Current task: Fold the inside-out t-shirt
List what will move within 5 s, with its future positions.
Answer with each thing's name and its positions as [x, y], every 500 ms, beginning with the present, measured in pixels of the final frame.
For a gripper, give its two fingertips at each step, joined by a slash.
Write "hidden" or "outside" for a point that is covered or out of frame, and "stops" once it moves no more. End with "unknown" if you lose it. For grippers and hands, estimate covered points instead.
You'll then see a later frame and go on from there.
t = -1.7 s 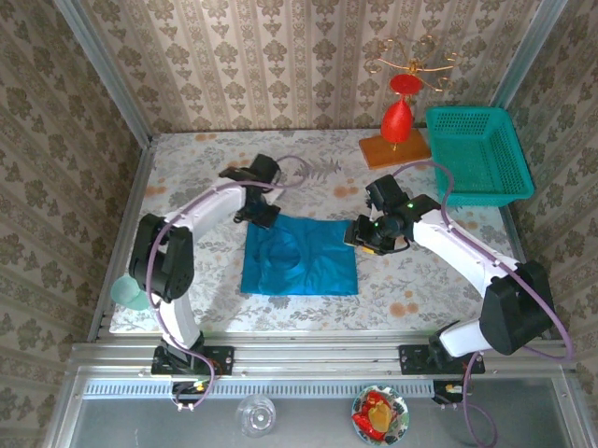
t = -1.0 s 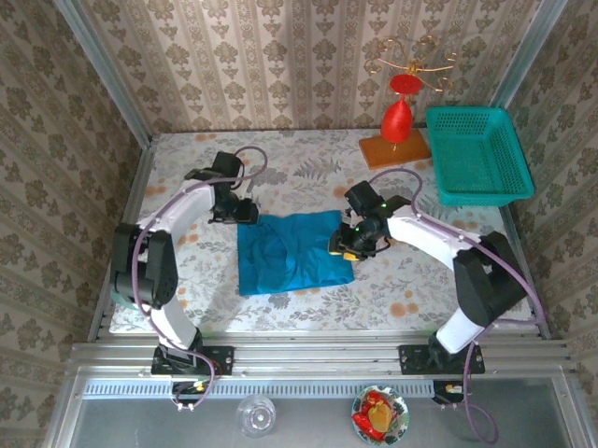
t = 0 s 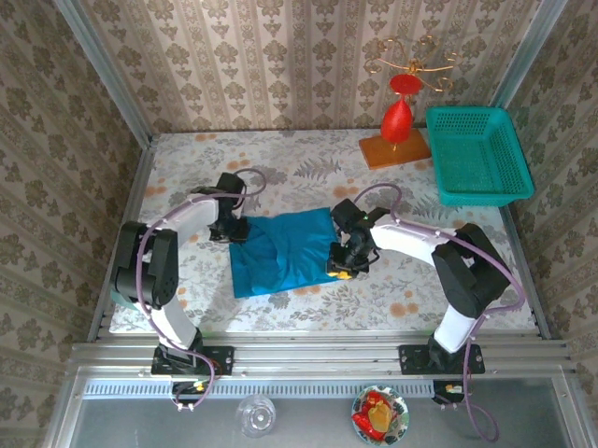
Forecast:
blue t-shirt: [287, 252] [289, 253] [294, 255] [301, 259] stops
robot's left gripper: [234, 240]/[240, 240] [231, 230]/[242, 229] [244, 228]/[254, 227] [258, 215]/[268, 215] [256, 225]/[257, 225] [254, 219]/[261, 218] [253, 225]/[263, 222] [260, 224]/[260, 224] [253, 226]/[257, 226] [257, 228]/[268, 228] [259, 268]/[270, 271]
robot's right gripper: [332, 274]/[339, 276] [315, 242]/[322, 244] [339, 265]/[345, 267] [341, 244]/[348, 247] [348, 230]/[357, 233] [352, 233]/[362, 235] [353, 233]/[362, 235] [354, 233]/[363, 235] [355, 233]/[364, 235] [355, 242]/[366, 244] [351, 268]/[366, 269]

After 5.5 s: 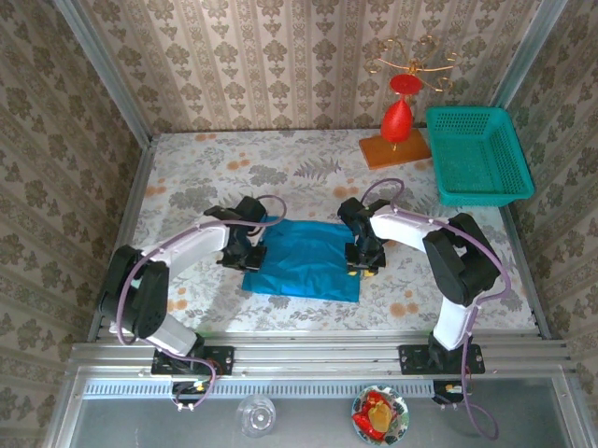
robot's left gripper: [252, 269]/[253, 269] [244, 272]/[248, 273] [242, 285]/[252, 283] [251, 292]/[260, 289] [252, 271]/[253, 271] [246, 291]/[248, 290] [251, 259]/[257, 258] [254, 254]/[261, 254] [262, 250]/[267, 251] [256, 286]/[257, 286] [278, 256]/[280, 256]
robot's right gripper: [356, 273]/[366, 274] [355, 273]/[368, 274] [352, 289]/[366, 291] [350, 296]/[363, 298] [351, 297]/[363, 299] [352, 297]/[364, 299] [344, 282]/[358, 284] [338, 271]/[351, 272] [337, 270]/[350, 271] [348, 272]/[360, 274] [325, 242]/[336, 244]

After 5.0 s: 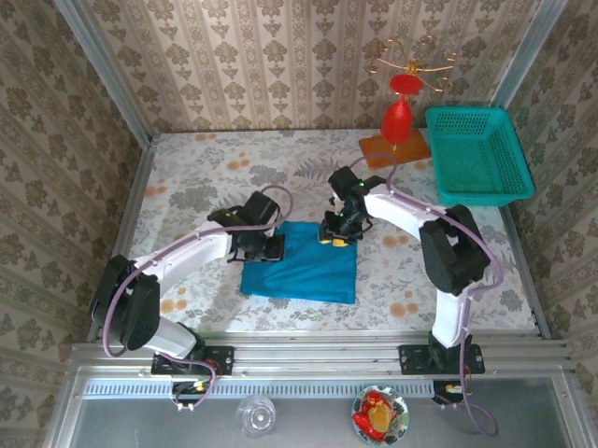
blue t-shirt: [302, 261] [306, 263] [316, 271] [321, 266] [322, 262] stops
robot's left gripper: [279, 257]/[280, 257] [266, 273]/[267, 273] [283, 248]/[283, 248] [303, 231]/[303, 231] [300, 221]/[302, 221] [290, 237]/[292, 237] [286, 237]/[288, 237] [283, 240]/[285, 240] stops
robot's right gripper: [325, 241]/[335, 244] [333, 242]/[342, 244] [342, 289]/[352, 292] [339, 272]/[348, 276] [358, 227]/[368, 230] [357, 225]/[366, 227] [356, 221]/[357, 222] [356, 223]/[358, 224] [354, 217]/[362, 220] [358, 213]/[368, 216] [354, 217]/[365, 219]

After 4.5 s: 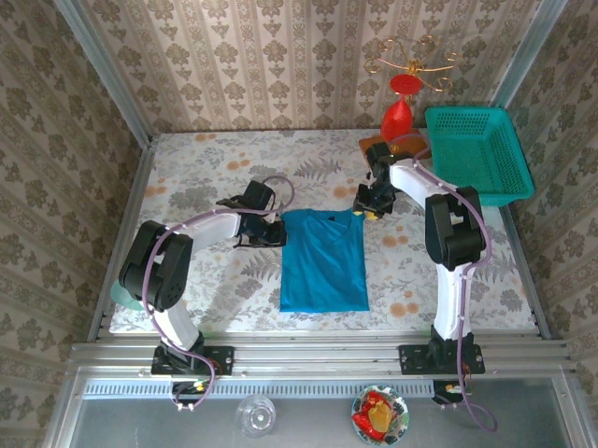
robot's left gripper: [282, 243]/[284, 242] [281, 242]/[283, 242] [274, 245]/[276, 245] [270, 219]/[278, 217] [268, 225]/[277, 222] [285, 222]/[285, 222] [284, 223]/[286, 222] [271, 219]/[279, 218] [274, 222]/[283, 221] [276, 223]/[281, 222] [282, 221]/[283, 221]
robot's right gripper: [358, 214]/[368, 217] [354, 217]/[365, 219] [353, 218]/[357, 219] [346, 218]/[348, 218] stops

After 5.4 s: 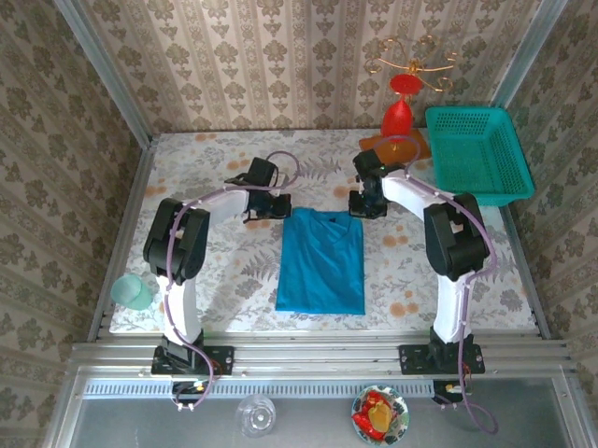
blue t-shirt: [321, 262] [321, 238] [323, 195] [320, 226] [318, 247] stops
robot's left gripper: [288, 213]/[288, 213] [288, 188]/[289, 188] [283, 153]/[284, 153] [275, 196]/[276, 196] [275, 235]/[276, 235] [290, 213]/[291, 213] [296, 218]/[297, 218] [276, 223]/[281, 224] [293, 238]/[296, 238] [291, 247]/[292, 247] [291, 228]/[296, 228]
robot's right gripper: [358, 216]/[360, 216] [360, 193]/[361, 193] [364, 155]/[365, 155] [363, 187]/[364, 186] [356, 241]/[358, 241] [365, 246]/[366, 246] [366, 243]/[367, 244] [355, 222]/[363, 223] [344, 242]/[354, 245] [344, 253]/[352, 257] [336, 230]/[344, 234]

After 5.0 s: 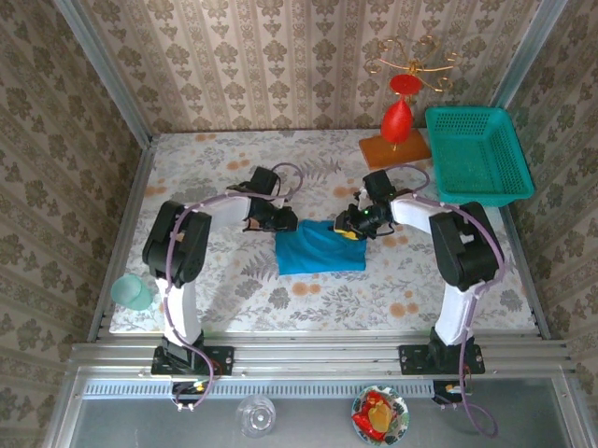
blue t-shirt: [320, 247] [320, 245] [320, 245] [320, 245] [320, 245] [320, 245] [320, 245] [320, 245] [321, 245] [293, 231] [250, 214]
robot's left gripper: [291, 228]/[296, 227] [277, 217]/[290, 217] [268, 246]/[286, 244] [270, 247]/[284, 245] [268, 246]/[272, 246] [241, 223]/[251, 223] [265, 235]/[279, 231] [276, 244]/[290, 240] [290, 246]/[297, 244] [279, 235]/[281, 235] [213, 207]/[215, 208]
robot's right gripper: [336, 230]/[344, 234] [345, 223]/[354, 228] [355, 243]/[371, 248] [349, 246]/[361, 251] [351, 246]/[362, 251] [358, 244]/[371, 248] [362, 241]/[375, 246] [358, 244]/[370, 249] [353, 247]/[360, 252] [354, 248]/[361, 252] [359, 249]/[367, 253]

